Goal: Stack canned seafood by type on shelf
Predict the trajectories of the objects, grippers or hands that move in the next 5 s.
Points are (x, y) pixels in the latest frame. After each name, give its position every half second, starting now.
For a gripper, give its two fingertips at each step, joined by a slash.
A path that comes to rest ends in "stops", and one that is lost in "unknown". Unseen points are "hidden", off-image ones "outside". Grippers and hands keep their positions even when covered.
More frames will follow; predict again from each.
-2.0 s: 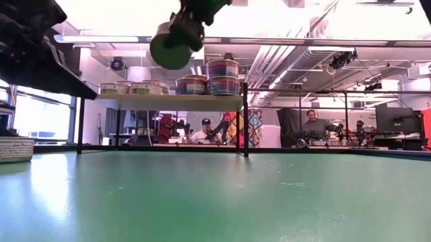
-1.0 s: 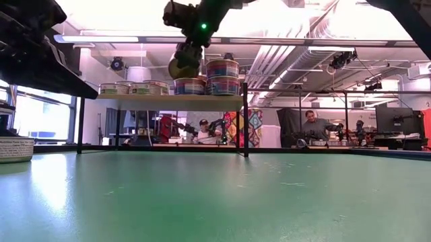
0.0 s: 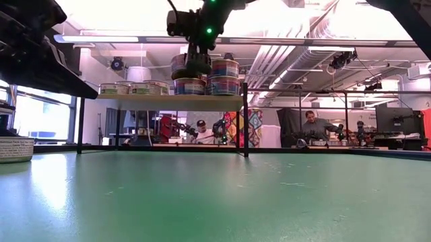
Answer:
green tuna can: (3, 150) (3, 150) (3, 150) (3, 150) (3, 150) (3, 150) (3, 150) (3, 150) (3, 150) (2, 150) (27, 151)
robot's left gripper: (97, 95)/(97, 95) (96, 96)/(96, 96) (96, 96)/(96, 96) (96, 96)/(96, 96) (96, 96)/(96, 96) (104, 91)/(104, 91) (108, 89)/(108, 89) (108, 89)/(108, 89) (92, 106)/(92, 106) outside (14, 146)/(14, 146)
robot's right gripper: (186, 74)/(188, 59) (188, 71)/(190, 55) (194, 64)/(195, 47) (194, 62)/(196, 47) (183, 25)/(181, 32) (222, 87)/(224, 79) (222, 89)/(224, 84) (195, 81)/(198, 78) (209, 119)/(215, 120) (217, 129)/(223, 129) (207, 114)/(213, 116)

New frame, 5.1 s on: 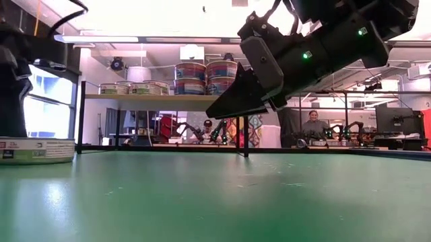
green tuna can: (33, 151) (23, 151) (56, 152) (92, 153) (105, 153) (115, 153) (118, 153) (118, 153) (125, 153) (123, 141) (123, 132)
robot's left gripper: (15, 145)/(15, 145) outside (22, 134)/(22, 134) (106, 99)/(106, 99) (105, 143)/(105, 143) (119, 139)/(119, 139) (126, 144)/(126, 144) (127, 140)/(127, 140) (129, 143)/(129, 143) (127, 146)/(127, 146) (123, 150)/(123, 150)
robot's right gripper: (207, 115)/(213, 117) (211, 121)/(217, 123) (209, 120)/(215, 122) (178, 79)/(187, 83) (160, 101)/(168, 104) (138, 128)/(144, 114) (133, 133)/(137, 114) (132, 134)/(137, 110) (136, 145)/(138, 121) (138, 157)/(138, 129) (134, 152)/(137, 124)

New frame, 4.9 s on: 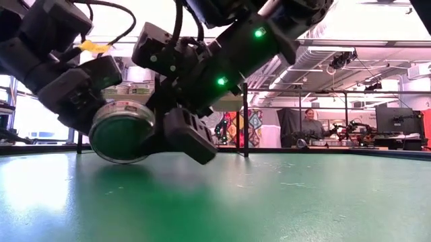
green tuna can: (123, 132) (122, 131) (122, 131) (121, 131) (122, 131) (109, 111) (110, 93) (111, 76) (116, 72) (113, 77) (115, 77)
robot's left gripper: (125, 149)/(125, 149) (125, 143)/(125, 143) (117, 63)/(117, 63) (131, 83)/(114, 91) (128, 110)/(119, 117) (116, 93)/(110, 99) (120, 44)/(119, 51) (113, 50)/(114, 57) (123, 62)/(124, 68) (117, 72)/(119, 80) (115, 63)/(118, 74)
robot's right gripper: (134, 154)/(137, 125) (134, 142)/(139, 130) (135, 144)/(141, 136) (134, 142)/(140, 135) (134, 141)/(141, 134) (176, 124)/(182, 115) (233, 116)/(236, 103) (237, 99)/(241, 85) stops

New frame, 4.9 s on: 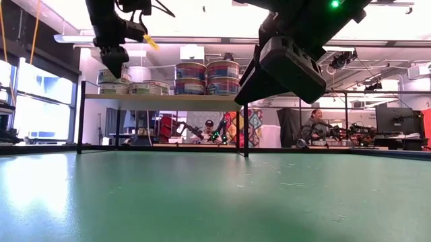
green tuna can: hidden hidden hidden hidden hidden (28, 153) (28, 153) (86, 153) (92, 153) (104, 153) (104, 153)
robot's left gripper: (116, 66)/(119, 77) (120, 54)/(124, 63) (107, 33)/(96, 32) outside outside (76, 83)/(76, 83) (37, 129)/(37, 129) (115, 112)/(115, 112) (89, 141)/(89, 141) (99, 150)/(99, 150) (100, 149)/(100, 149)
robot's right gripper: (238, 100)/(242, 85) (237, 99)/(241, 85) (211, 101)/(219, 91) (191, 92)/(200, 83) (182, 91)/(189, 83) (182, 93)/(189, 85) (137, 118)/(146, 111) (116, 107)/(122, 101) (111, 115)/(119, 107) (116, 129)/(124, 114) (135, 148)/(145, 140)

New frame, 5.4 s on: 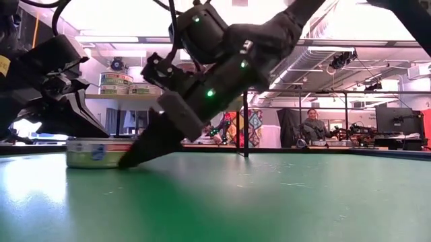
green tuna can: (102, 153) (82, 153) (77, 153) (86, 152) (91, 151) (73, 152) (71, 152) (78, 152) (95, 151) (106, 151) (108, 151)
robot's left gripper: (101, 149)/(101, 149) (106, 142)/(106, 142) (74, 101)/(74, 101) (34, 137)/(34, 137) (78, 139)/(78, 139) (29, 136)/(29, 136) (11, 134)/(11, 134) (46, 143)/(46, 143) (67, 144)/(67, 144) (62, 148)/(62, 148) (71, 144)/(71, 144)
robot's right gripper: (123, 167)/(134, 159) (92, 168)/(112, 166) (95, 171)/(116, 167) (94, 162)/(116, 155) (88, 155)/(111, 154) (89, 171)/(110, 167) (95, 156)/(114, 154) (73, 133)/(103, 131) (68, 129)/(98, 128) (126, 146)/(144, 136) (123, 151)/(142, 144)

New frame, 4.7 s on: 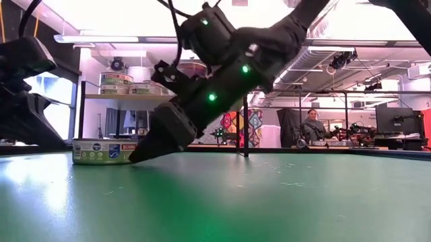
green tuna can: (106, 151) (109, 151) (102, 148) (103, 140) (114, 93) (125, 50) (134, 51) (140, 54) (138, 59) (134, 60) (131, 58)
robot's left gripper: (63, 147)/(63, 147) (77, 145)/(77, 145) (85, 139)/(85, 139) (25, 128)/(25, 128) (23, 112)/(23, 112) (38, 100)/(38, 100) (41, 97)/(41, 97) (46, 98)/(46, 98) (50, 100)/(50, 100) stops
robot's right gripper: (132, 159)/(150, 148) (108, 158)/(129, 152) (96, 151)/(118, 150) (96, 156)/(122, 151) (100, 83)/(126, 90) (134, 45)/(152, 51) (143, 48)/(159, 55) (136, 51)/(153, 59) (131, 61)/(148, 68) (129, 60)/(146, 67) (126, 57)/(144, 66)

